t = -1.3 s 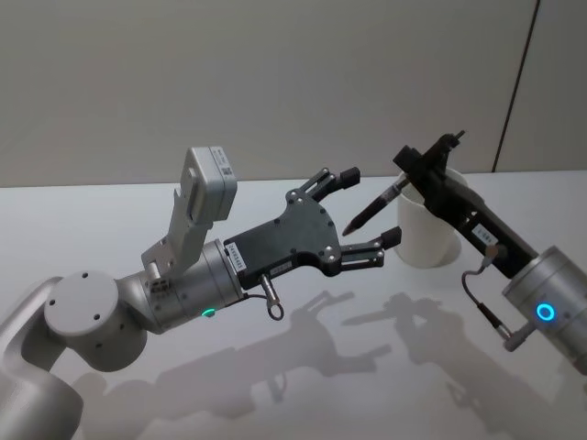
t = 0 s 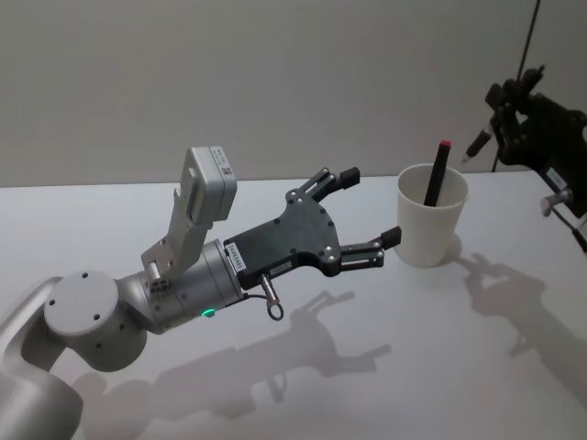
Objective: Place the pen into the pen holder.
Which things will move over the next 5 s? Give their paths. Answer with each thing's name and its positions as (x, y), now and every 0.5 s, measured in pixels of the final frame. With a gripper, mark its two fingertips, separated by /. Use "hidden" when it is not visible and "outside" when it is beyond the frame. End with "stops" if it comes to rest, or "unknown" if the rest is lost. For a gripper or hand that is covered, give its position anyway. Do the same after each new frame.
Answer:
black pen: (503, 115) (489, 126) (460, 149) (446, 208) stops
robot's left gripper: (359, 176)/(398, 232) (359, 176)/(398, 232) (359, 176)/(398, 232) (359, 176)/(398, 232) (359, 176)/(398, 232) (359, 176)/(398, 232) (348, 171)/(390, 223) (321, 164)/(369, 208) (290, 160)/(344, 197) (255, 156)/(313, 187) (243, 155)/(302, 185)
robot's right gripper: (494, 88)/(504, 84) (476, 102)/(485, 98) (446, 127)/(455, 123) (423, 140)/(448, 127) (409, 149)/(458, 123) (440, 123)/(496, 99) (441, 141)/(498, 119) (446, 185)/(507, 164) (451, 203)/(514, 184) stops

